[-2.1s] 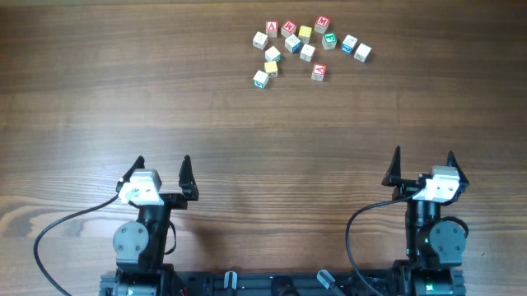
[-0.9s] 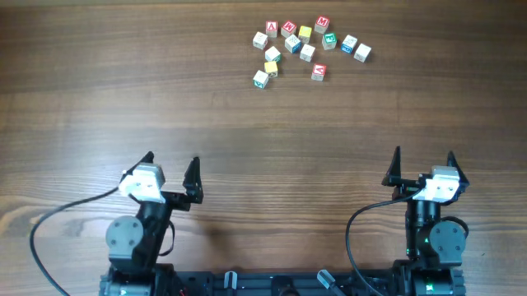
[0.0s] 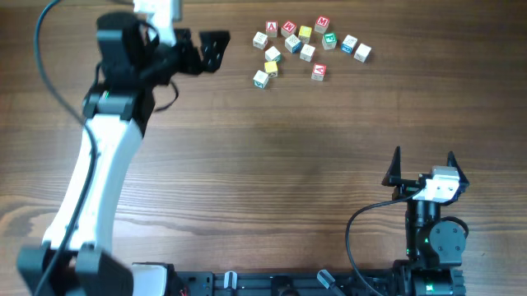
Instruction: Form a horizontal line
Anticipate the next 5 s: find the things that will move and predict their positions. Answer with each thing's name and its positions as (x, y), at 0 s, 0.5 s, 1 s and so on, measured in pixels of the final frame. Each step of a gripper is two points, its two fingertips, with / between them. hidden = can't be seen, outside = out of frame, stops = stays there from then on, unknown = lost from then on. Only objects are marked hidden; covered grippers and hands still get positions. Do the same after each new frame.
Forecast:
robot's left gripper: (189, 34)/(226, 38) (249, 46)/(282, 59) (250, 77)/(270, 85) (261, 81)/(268, 84) (258, 99)/(266, 100) (262, 112)/(271, 112) (264, 119)/(273, 121) (262, 121)/(274, 122) (261, 117)/(273, 118) stops

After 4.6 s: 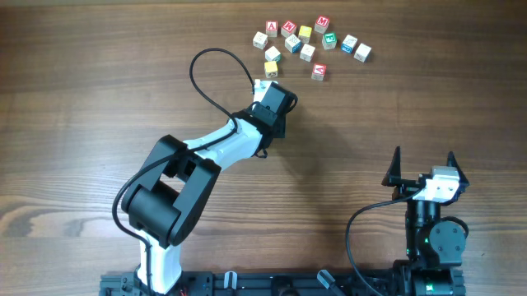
robot's left gripper: (262, 117)/(272, 118) (262, 117)/(272, 118) (262, 116)/(272, 117) (254, 115)/(281, 116) (199, 120)/(245, 120) (110, 159)/(158, 139) (124, 162)/(170, 143) stops
robot's right gripper: (398, 148)/(448, 152) (398, 148)/(448, 152) (398, 148)/(448, 152) (398, 148)/(447, 152) (398, 148)/(447, 152) (398, 148)/(447, 152) (397, 144)/(448, 145) (364, 122)/(409, 101) (342, 114)/(375, 103) (342, 112)/(376, 112) (333, 78)/(369, 81)

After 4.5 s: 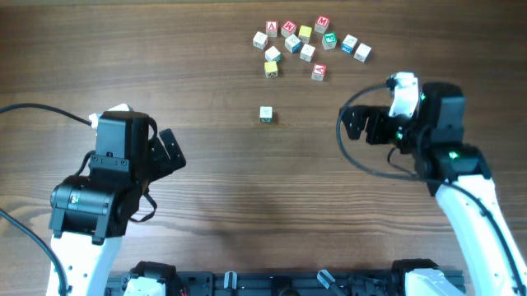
red letter A block: (319, 72) hidden hidden hidden hidden hidden hidden (288, 113) (287, 113) (285, 115) (284, 118)
robot's right gripper: (342, 112)/(376, 112) (333, 78)/(369, 81) (302, 58)/(337, 58) (308, 68)/(332, 71) (317, 75)/(326, 76) (300, 91)/(309, 92) (290, 108)/(301, 108) (279, 102)/(299, 102) (286, 106)/(300, 108) (278, 111)/(289, 111) (296, 99)/(307, 99)

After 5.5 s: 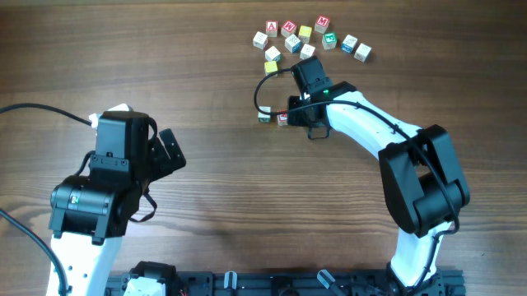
robot's right gripper: (298, 116)/(303, 116) (289, 120)/(293, 120) (290, 119)/(293, 119) (290, 115)/(293, 115) (297, 113)/(298, 113) (292, 138)/(293, 138) (286, 134)/(287, 134) (281, 131)/(281, 131) (280, 127)/(280, 127) (279, 131)/(279, 131) (296, 77)/(307, 77)

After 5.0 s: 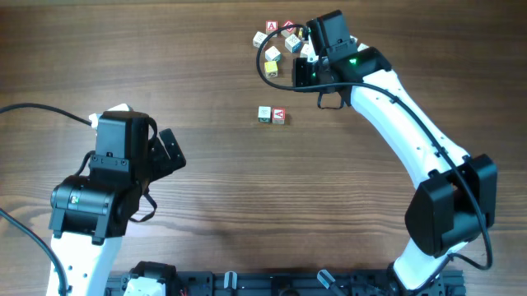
yellow letter block: (271, 69) hidden hidden (271, 69) hidden hidden hidden (301, 110) stops
robot's right gripper: (296, 77)/(307, 77) (274, 66)/(295, 63) (265, 65)/(295, 61) (261, 62)/(295, 57) (262, 70)/(285, 66) (265, 68)/(278, 65) (273, 68)/(282, 66) (298, 105)/(307, 104) (292, 112)/(313, 112) (316, 87)/(341, 90) (316, 111)/(343, 113)

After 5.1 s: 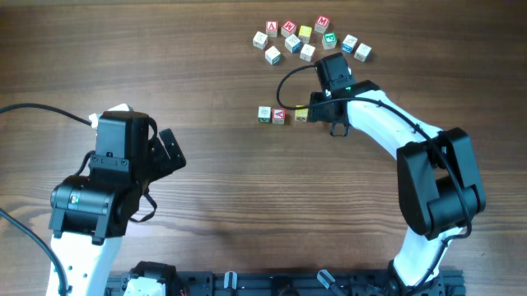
yellow letter block: (301, 114) (301, 114) (300, 115) (299, 117) (299, 117) (299, 116) (298, 116) (296, 116) (292, 116) stops
robot's right gripper: (317, 109)/(340, 110) (303, 103)/(315, 104) (302, 109)/(310, 110) (304, 77)/(318, 78) (317, 103)/(322, 105) (311, 110)/(315, 111) (308, 114)/(309, 114) (305, 118)/(306, 118) (305, 115)/(306, 115) (300, 112)/(302, 112) (298, 115)/(299, 116)

